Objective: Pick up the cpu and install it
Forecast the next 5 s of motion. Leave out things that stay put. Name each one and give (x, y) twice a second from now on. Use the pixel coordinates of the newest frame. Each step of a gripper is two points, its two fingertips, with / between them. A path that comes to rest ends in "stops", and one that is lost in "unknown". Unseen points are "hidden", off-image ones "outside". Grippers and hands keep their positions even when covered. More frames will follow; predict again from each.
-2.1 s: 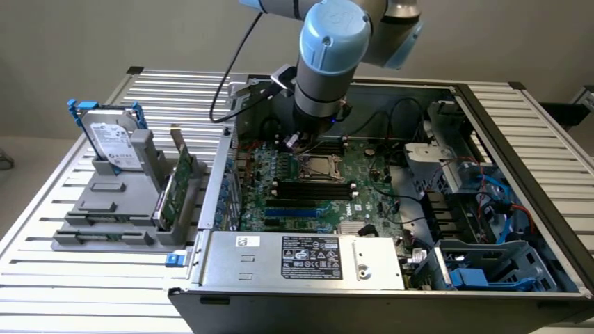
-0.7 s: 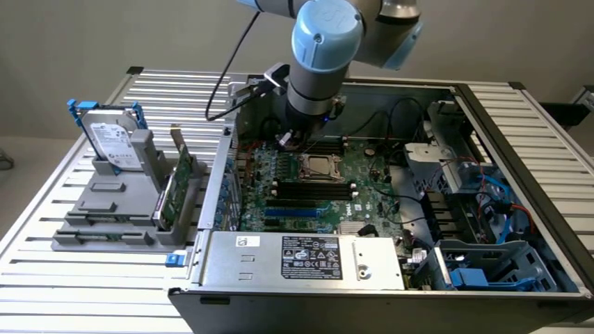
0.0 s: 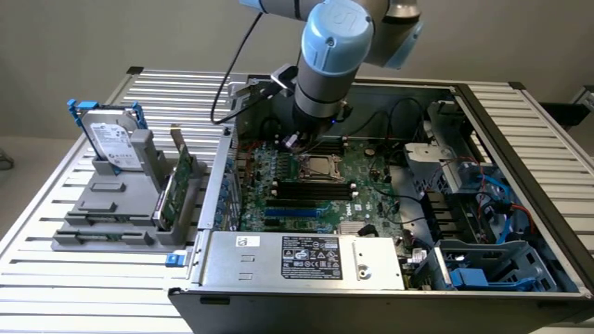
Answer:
gripper: (305, 146)/(305, 146) (306, 146)/(306, 146) (308, 146)/(307, 146) (310, 146)/(310, 146) (312, 146)/(312, 146) (314, 146)/(314, 146) (315, 147)/(315, 147) stops

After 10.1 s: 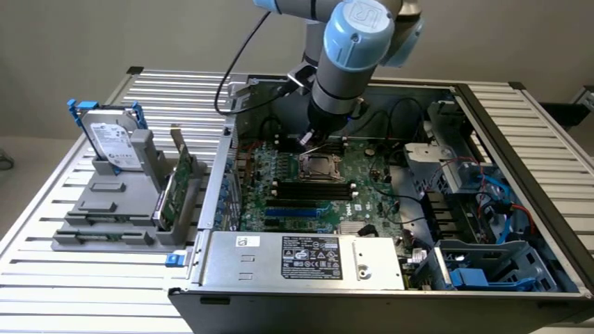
gripper: (317, 145)/(317, 145) (315, 139)/(315, 139) (311, 136)/(311, 136) (306, 135)/(306, 135) (306, 135)/(306, 135) (306, 135)/(306, 135) (306, 135)/(306, 135) (306, 137)/(305, 138) stops

